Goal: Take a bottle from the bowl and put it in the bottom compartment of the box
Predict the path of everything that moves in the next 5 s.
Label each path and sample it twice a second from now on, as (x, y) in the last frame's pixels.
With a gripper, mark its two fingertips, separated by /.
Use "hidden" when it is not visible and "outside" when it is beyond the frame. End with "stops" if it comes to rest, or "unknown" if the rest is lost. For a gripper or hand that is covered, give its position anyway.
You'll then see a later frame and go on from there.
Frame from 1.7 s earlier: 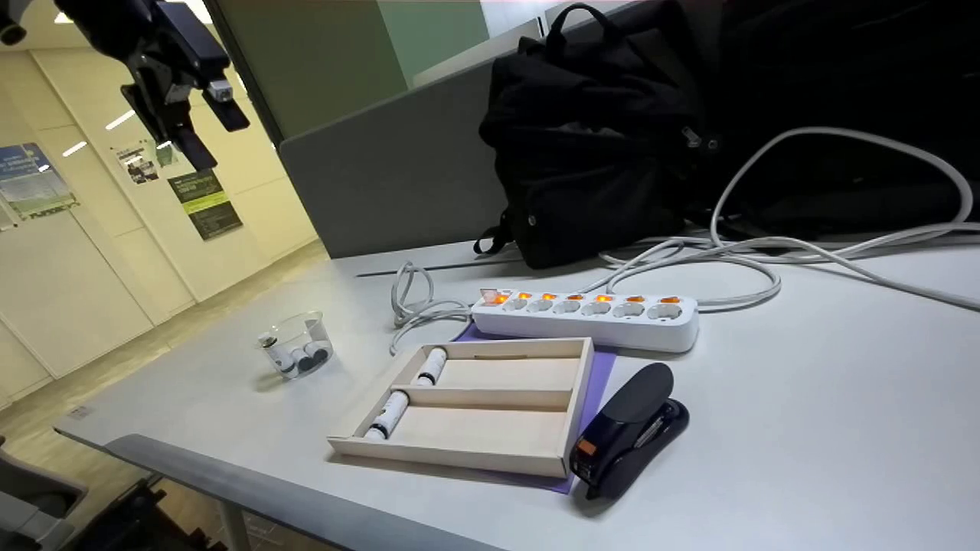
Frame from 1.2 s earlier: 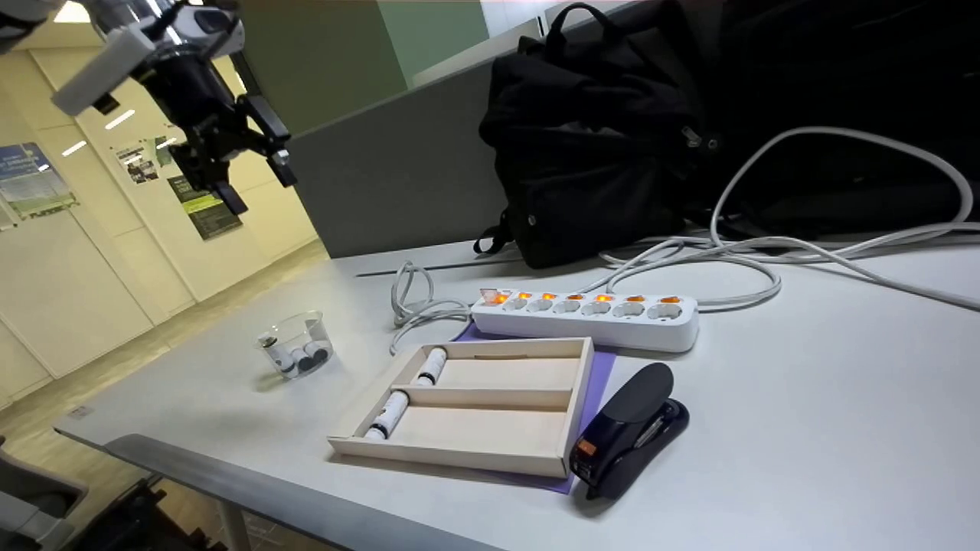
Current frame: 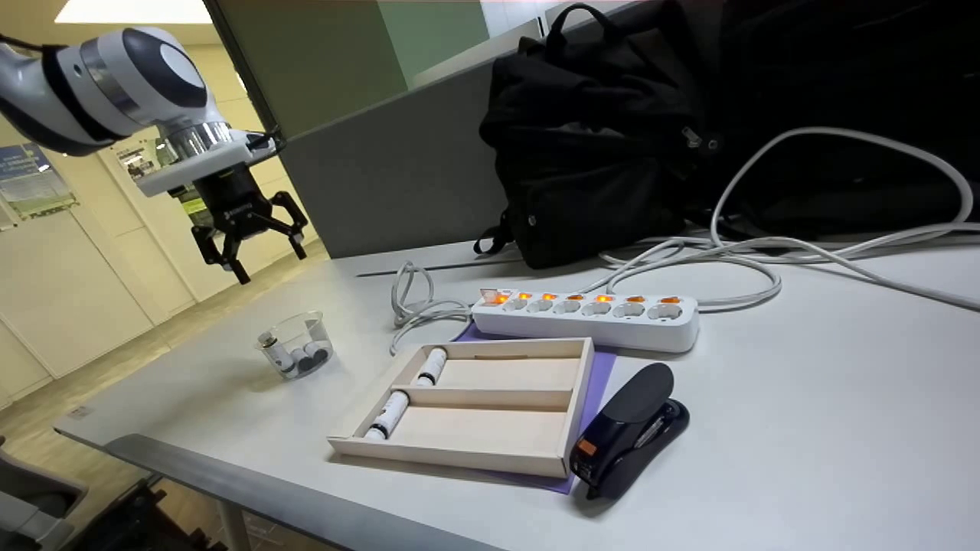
small white bottle with dark cap: (279, 355) (279, 355) (279, 355) (279, 355) (279, 355) (279, 355) (288, 354) (289, 352) (281, 324) (308, 288) (340, 252)
gripper: (301, 259)/(249, 281) (310, 295)/(258, 314) (303, 313)/(248, 327) (298, 324)/(242, 341) (308, 319)/(255, 340) (313, 323)/(261, 345) (308, 333)/(277, 346) (302, 335)/(283, 343) (288, 309)/(272, 314) (274, 257)/(258, 262) (328, 214)/(312, 223)

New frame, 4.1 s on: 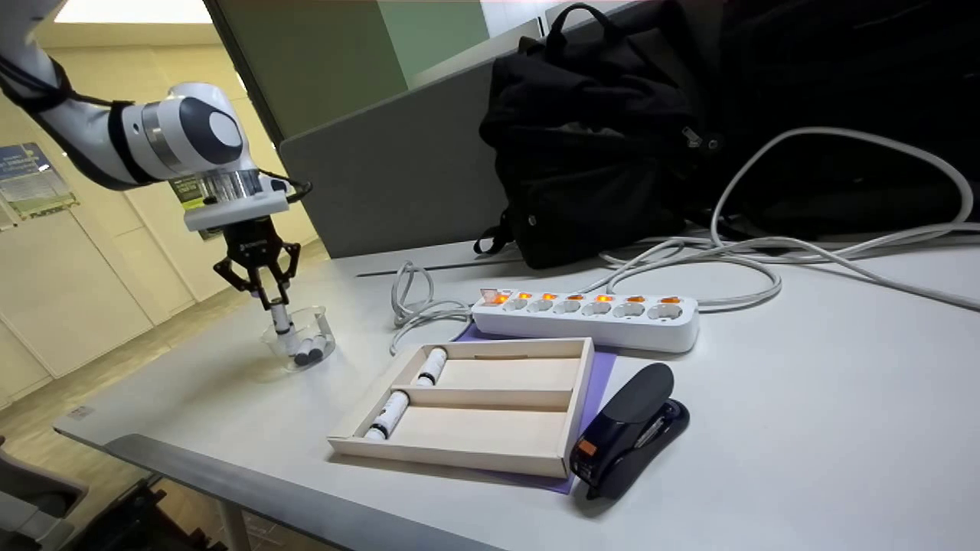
small white bottle with dark cap: (280, 320) (312, 284) (344, 247) (355, 234) (377, 247) (362, 309) (358, 368) (394, 374) (404, 386) (405, 398) (407, 407)
gripper: (285, 302)/(270, 307) (278, 250)/(262, 254) (338, 211)/(322, 220) (351, 211)/(337, 222) (376, 218)/(361, 227) (372, 284)/(353, 289) (363, 350)/(341, 353) (410, 348)/(388, 350) (417, 359)/(394, 360) (421, 371)/(399, 372) (423, 381)/(401, 381)

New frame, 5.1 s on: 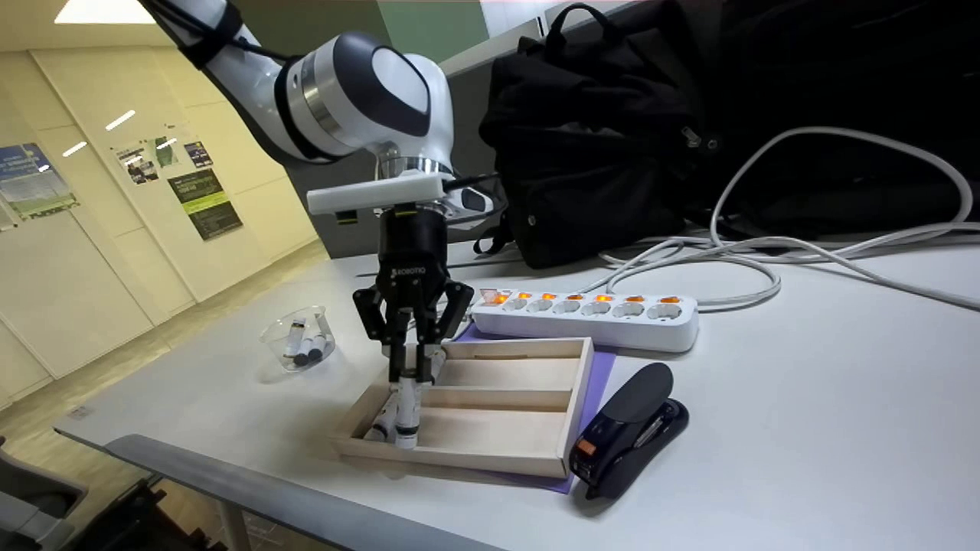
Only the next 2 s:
small white bottle with dark cap: (407, 409) (426, 408) (445, 407) (476, 411) (518, 422)
gripper: (423, 382)/(401, 382) (430, 381)/(401, 381) (454, 377)/(392, 379) (488, 347)/(461, 353) (495, 363)/(495, 363)

